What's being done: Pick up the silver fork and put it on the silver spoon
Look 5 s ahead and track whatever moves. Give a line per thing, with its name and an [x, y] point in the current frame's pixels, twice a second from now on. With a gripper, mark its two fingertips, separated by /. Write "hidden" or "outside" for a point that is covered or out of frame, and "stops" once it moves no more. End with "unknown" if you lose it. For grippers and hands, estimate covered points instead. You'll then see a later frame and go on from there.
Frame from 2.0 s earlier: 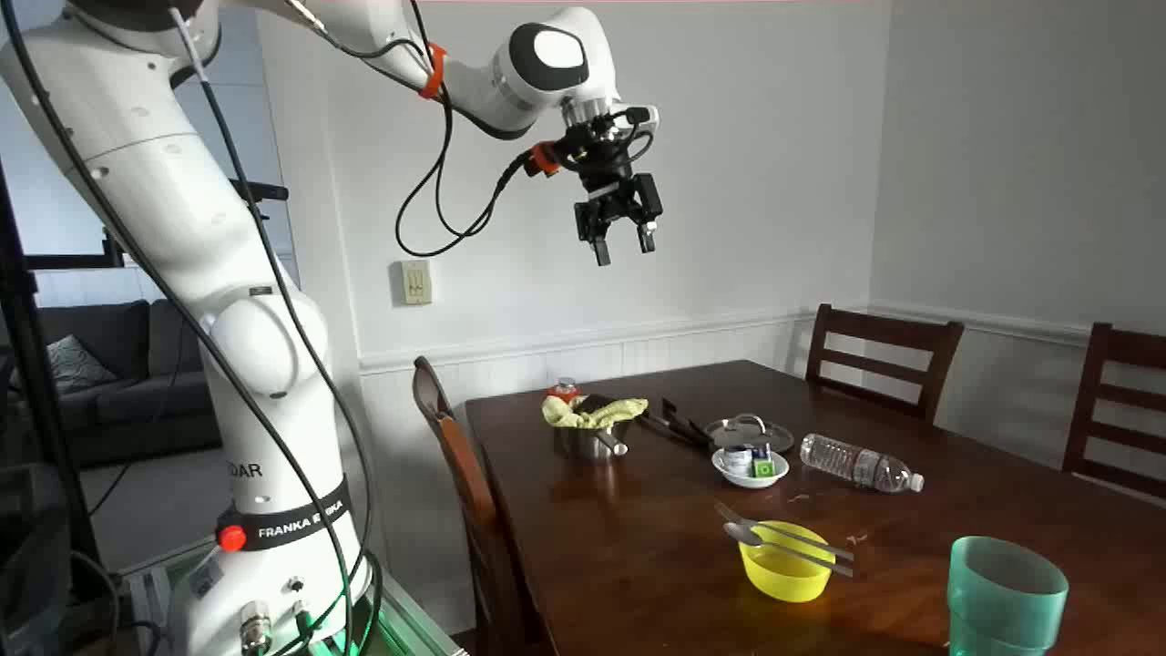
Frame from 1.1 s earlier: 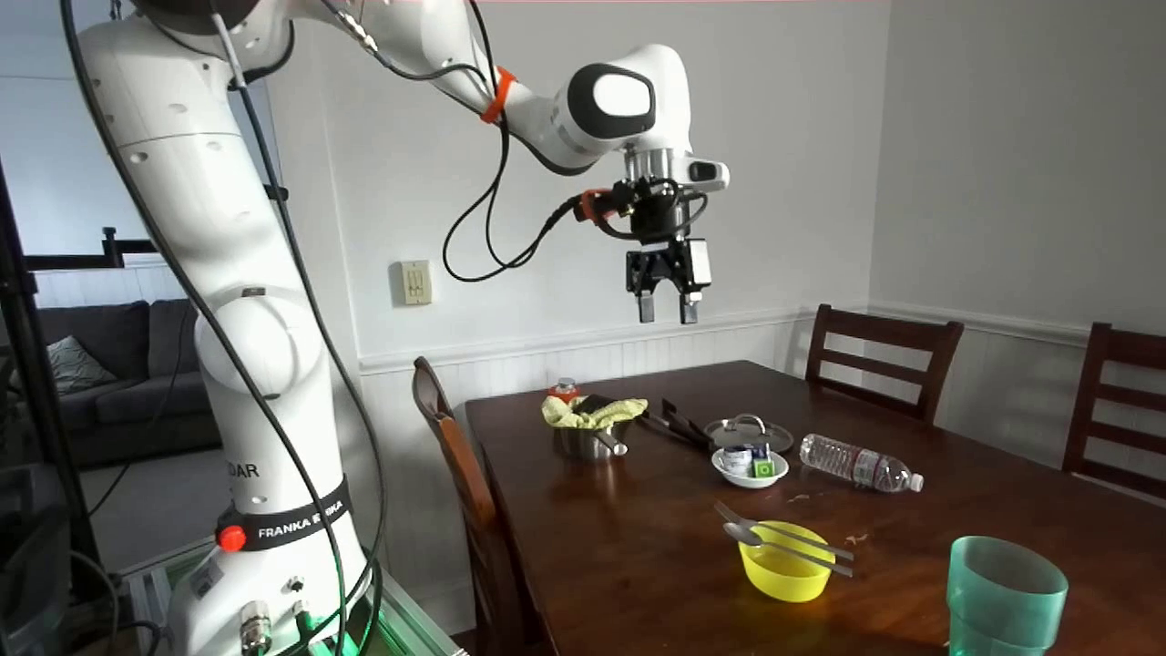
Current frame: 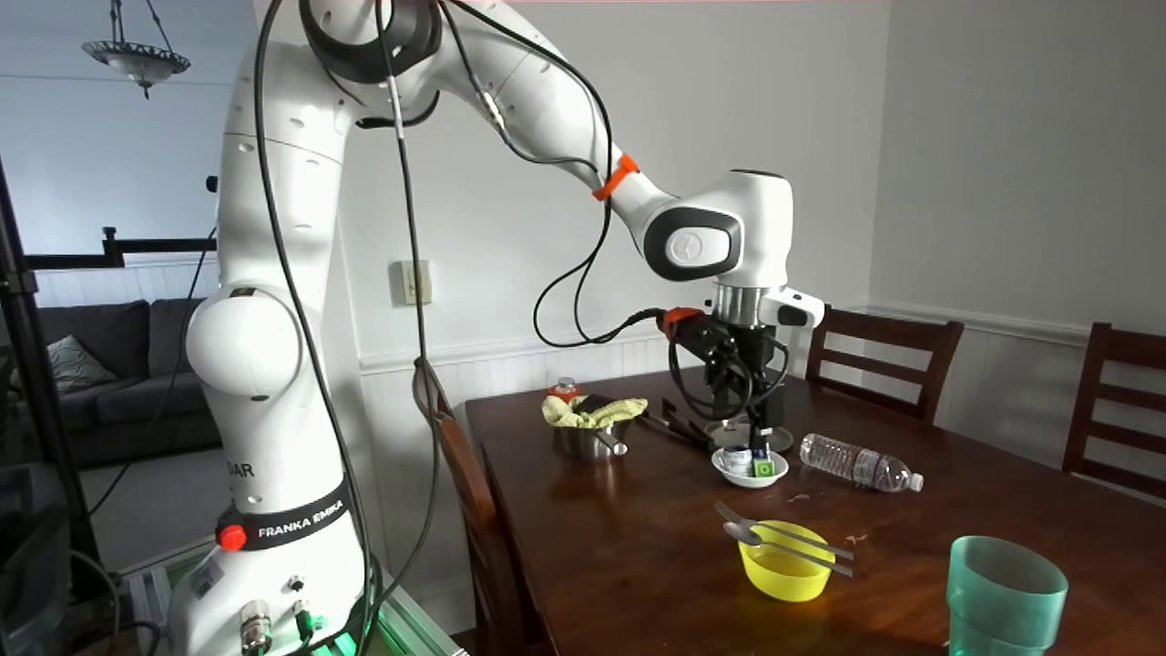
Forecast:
gripper: [757, 448]/[723, 419] [761, 460]/[730, 430] [782, 496]/[758, 464] [798, 524]/[780, 490] [798, 539]/[783, 507] [796, 543]/[787, 524] [797, 545]/[789, 524] [792, 544]/[785, 523] [787, 546]/[784, 534] stops

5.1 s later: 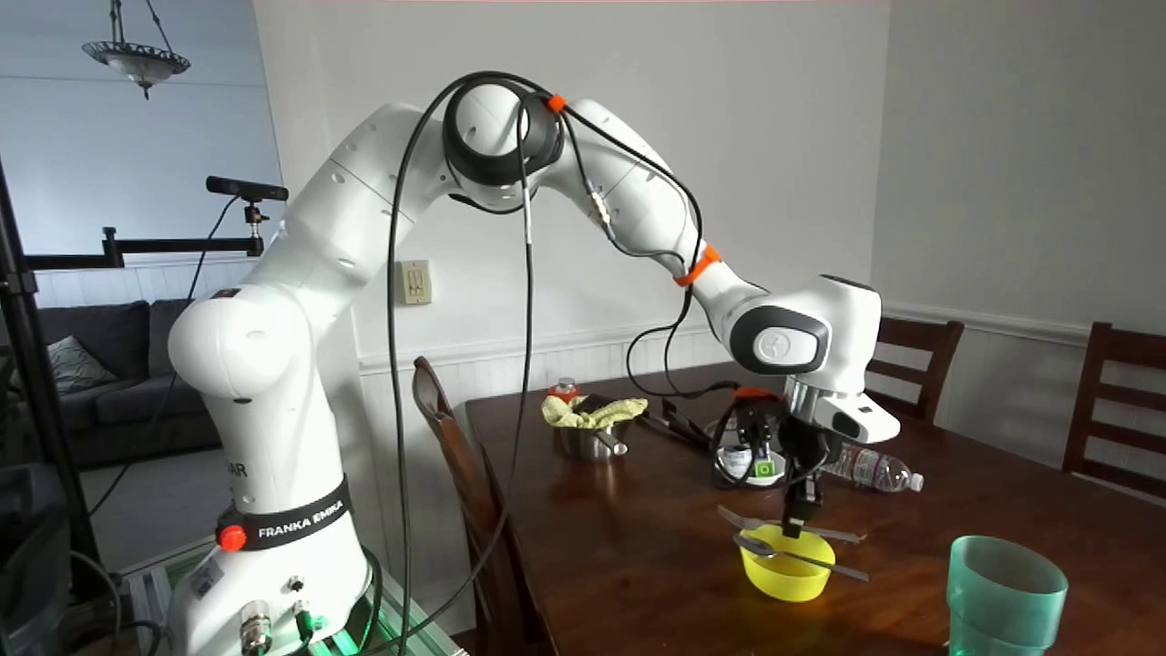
silver fork: [787, 527] [792, 520] [793, 524] [788, 539] [791, 543] [793, 545] [793, 546] [793, 547] [793, 547] [794, 547] [803, 552]
gripper: [791, 536]/[790, 532] [796, 529]/[796, 524] [802, 533]/[802, 528] [790, 550]/[791, 545] [795, 554]/[795, 549] stops

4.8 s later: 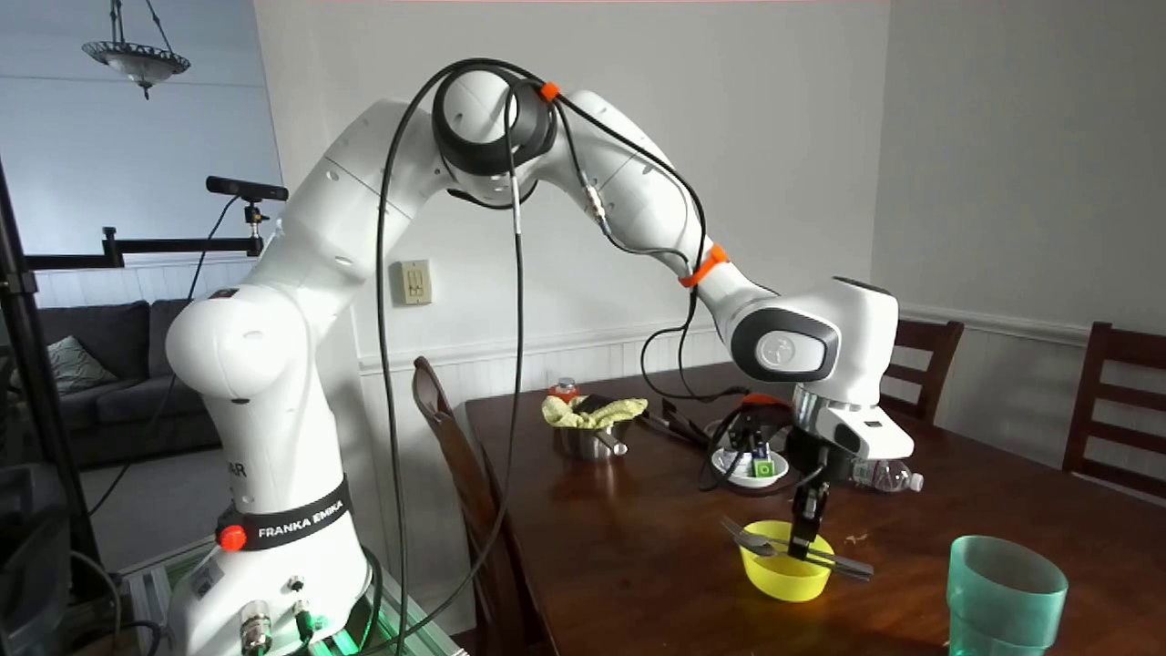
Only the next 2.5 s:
gripper: [797, 558]/[798, 552] [796, 563]/[799, 546] [798, 563]/[802, 530] [812, 525]/[811, 491] [830, 482]/[823, 453] [832, 471]/[823, 443]

